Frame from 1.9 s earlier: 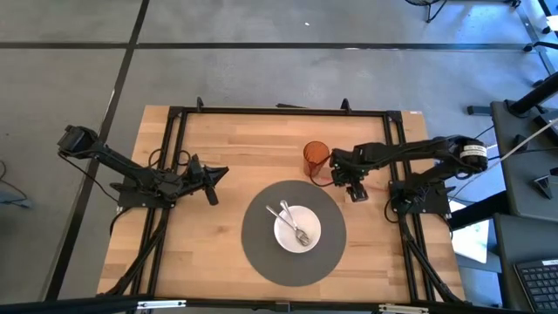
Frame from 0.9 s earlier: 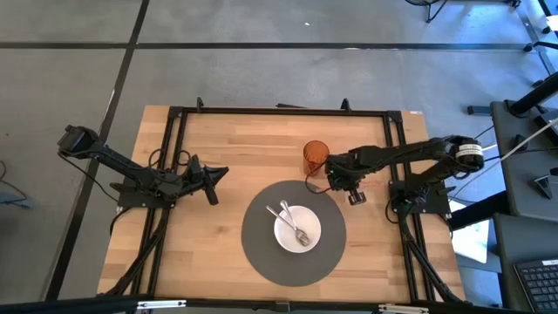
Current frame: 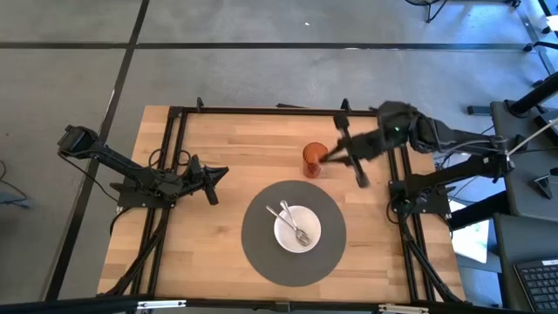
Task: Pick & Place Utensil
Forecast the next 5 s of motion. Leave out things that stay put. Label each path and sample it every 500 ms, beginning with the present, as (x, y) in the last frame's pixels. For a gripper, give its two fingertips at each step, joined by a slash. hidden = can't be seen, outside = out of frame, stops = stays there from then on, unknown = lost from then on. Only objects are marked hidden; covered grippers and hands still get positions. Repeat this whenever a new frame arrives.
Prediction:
red straw: (317, 166) (308, 145) (309, 149) (310, 152) (310, 153) (310, 153) (312, 153) (316, 155) (323, 185) (329, 196) (324, 194)
orange translucent cup: (315, 160) (315, 160) (315, 160) (316, 160) (319, 161) (320, 160) (321, 160) (323, 159) (331, 185) (334, 198) (330, 198)
robot's right gripper: (320, 159)/(320, 159) (307, 136)/(307, 136) (309, 144)/(309, 144) (310, 148)/(310, 147) (315, 144)/(317, 136) (329, 146)/(332, 139) (325, 152)/(330, 142) (326, 145)/(327, 144) (332, 169)/(333, 168) (337, 183)/(338, 183) (333, 185)/(334, 183)

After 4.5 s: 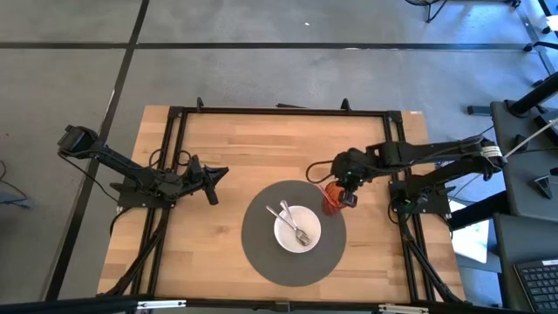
robot's left gripper: (229, 169)/(229, 170) (229, 169)/(229, 169) (228, 169)/(229, 169) (229, 169)/(229, 169) (230, 173)/(230, 173) (234, 181)/(234, 181) (227, 169)/(227, 169) (220, 177)/(220, 177) (219, 175)/(219, 175) (216, 175)/(216, 175) (220, 179)/(220, 179)
robot's right gripper: (337, 183)/(338, 183) (333, 185)/(334, 183) (333, 188)/(335, 181) (330, 184)/(332, 174) (352, 168)/(351, 160) (371, 175)/(370, 175) (361, 181)/(361, 180) (357, 182)/(357, 181) (356, 178)/(356, 178) (352, 180)/(352, 179) (351, 175)/(351, 175)

